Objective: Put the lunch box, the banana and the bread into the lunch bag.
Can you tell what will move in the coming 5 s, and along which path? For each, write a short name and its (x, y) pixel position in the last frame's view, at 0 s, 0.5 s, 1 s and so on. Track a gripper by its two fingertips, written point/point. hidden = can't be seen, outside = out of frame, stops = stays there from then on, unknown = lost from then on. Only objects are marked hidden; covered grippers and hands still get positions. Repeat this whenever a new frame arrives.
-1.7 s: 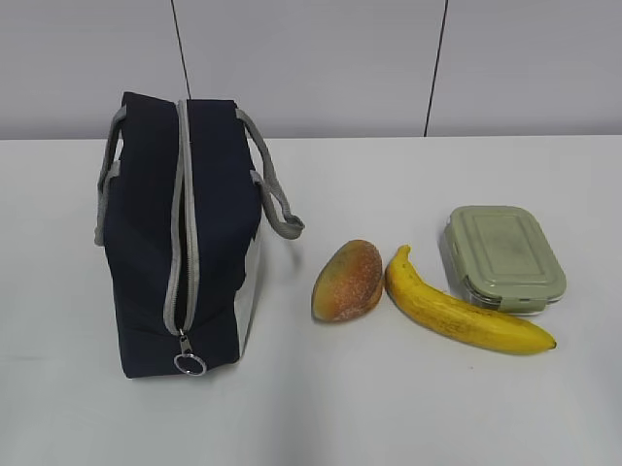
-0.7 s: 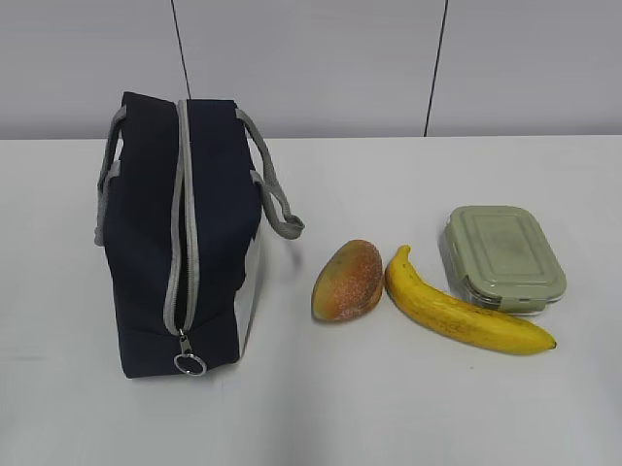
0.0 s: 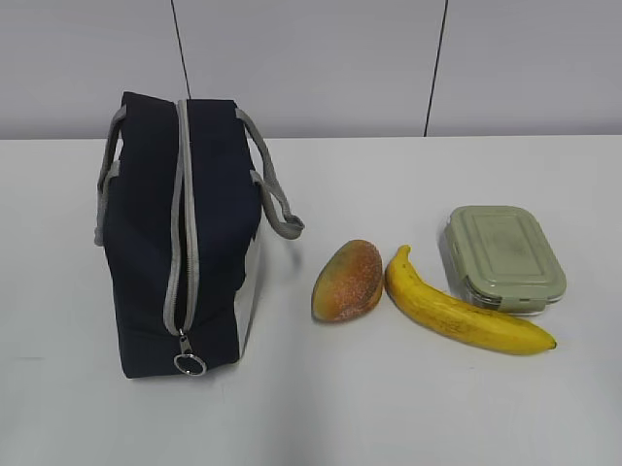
robot's right gripper: outside (497, 211)/outside outside (619, 244)/outside outside (614, 229)/outside (612, 227)/outside (608, 219)/outside (603, 201)/outside (548, 237)/(574, 261) (522, 248)/(547, 271)

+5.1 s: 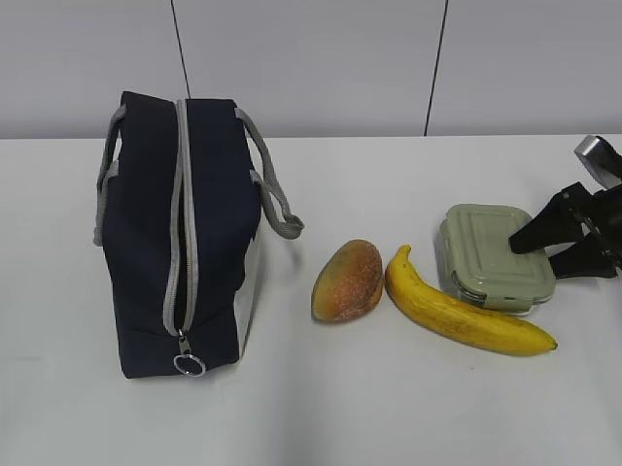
green-lidded lunch box: (497, 258) (495, 258) (493, 257) (490, 257) (490, 257) (499, 253) (505, 236) (475, 214) (448, 186) (438, 169) (425, 158)
robot's left gripper: outside outside outside outside outside outside outside outside outside outside/(33, 179) (111, 173)/(151, 156)
robot's right gripper: (518, 248)/(543, 271) (508, 233)/(529, 257) (512, 243)/(533, 264) (513, 242)/(528, 258) (514, 242)/(528, 259) (522, 240)/(538, 257) (533, 216)/(551, 234) (493, 195)/(512, 212) (468, 160)/(487, 179) (460, 143)/(478, 165) (460, 131)/(478, 154)

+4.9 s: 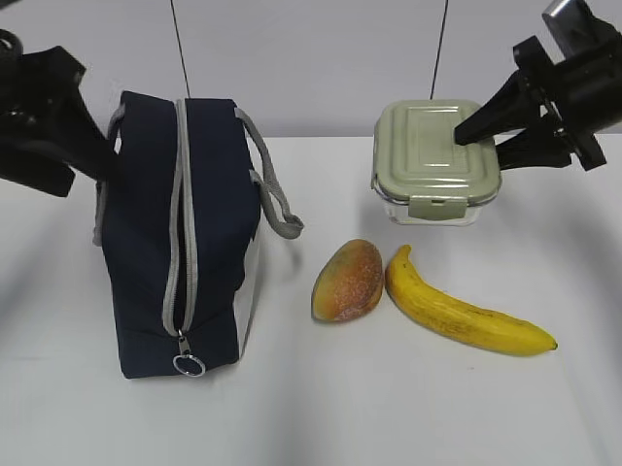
navy lunch bag: (183, 236) (181, 236) (189, 236) (192, 237) (208, 236) (207, 233) (205, 237) (204, 241) stops
green-lidded lunch box: (435, 161) (370, 143) (300, 126) (277, 103) (280, 162) (241, 186) (227, 205) (214, 224) (201, 243) (200, 248) (199, 251)
robot's left gripper: (101, 179)/(141, 162) (141, 191)/(164, 183) (178, 187)/(180, 186) (180, 189)/(182, 189) (182, 188)/(184, 187) (191, 178)/(193, 177) (173, 190)/(174, 190) (171, 202)/(173, 201) (171, 202)/(172, 201) (165, 204)/(167, 204) (164, 205)/(166, 204)
robot's right gripper: (460, 137)/(478, 160) (415, 112)/(433, 136) (315, 79)/(337, 105) (306, 74)/(330, 96) (296, 139)/(320, 153) (253, 164)/(279, 174) (209, 196)/(234, 205) (208, 225)/(233, 235) (208, 240)/(236, 251) (219, 227)/(263, 236) (231, 186)/(277, 191)

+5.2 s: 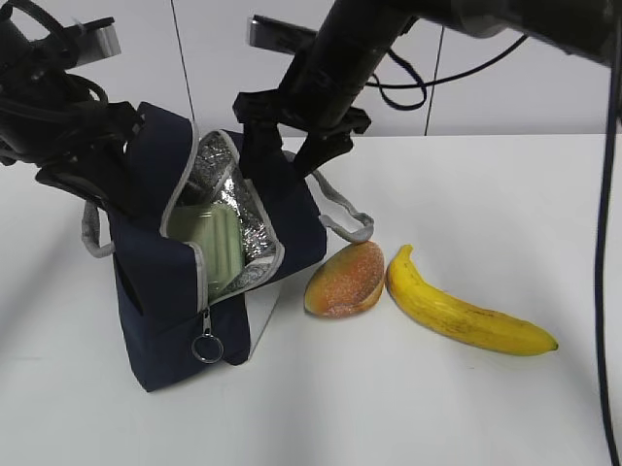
yellow banana: (463, 313) (463, 313) (463, 313) (463, 313) (463, 313) (463, 313) (460, 301) (453, 271) (446, 241) (380, 188) (282, 145)
robot's left gripper: (164, 205)/(166, 204) (155, 214)/(157, 213) (152, 218)/(154, 217) (150, 219)/(152, 218) (150, 219)/(152, 218) (149, 219)/(151, 219) (147, 220)/(149, 220) (145, 221)/(147, 220) stops
robot's right gripper: (247, 173)/(292, 174) (334, 182)/(379, 168) (396, 260)/(438, 239) (434, 311)/(468, 284) (429, 299)/(461, 271) (426, 328)/(456, 300) (428, 327)/(456, 300) (443, 327)/(459, 311) (419, 247)/(441, 237) (337, 152)/(363, 154) (246, 89)/(272, 107)

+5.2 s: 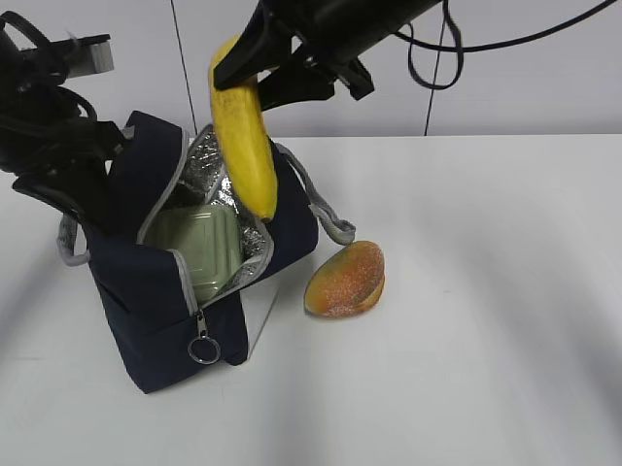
yellow banana: (242, 128) (221, 165) (200, 202) (184, 230) (183, 225) stops
robot's right gripper: (223, 83)/(248, 102) (177, 132)/(200, 146) (167, 189)/(190, 198) (161, 201)/(212, 211) (207, 165)/(264, 166) (226, 126)/(279, 135) (280, 113)/(339, 126) (332, 156)/(392, 171) (340, 165)/(398, 185) (337, 196)/(389, 219) (352, 197)/(405, 215)

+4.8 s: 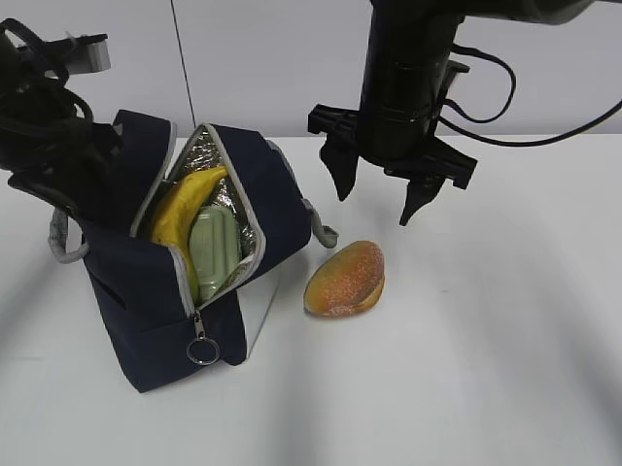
bread roll: (345, 281) (345, 281) (345, 281) (345, 281) (346, 281) (347, 282) (348, 280) (342, 236) (334, 154) (276, 151) (224, 179)
robot's right gripper: (346, 195)/(399, 215) (354, 199)/(406, 217) (342, 235)/(392, 253) (332, 252)/(379, 272) (327, 256)/(372, 276) (336, 264)/(370, 278) (338, 262)/(366, 272) (329, 224)/(359, 227) (330, 130)/(364, 129) (258, 130)/(291, 139) (199, 145)/(229, 158)

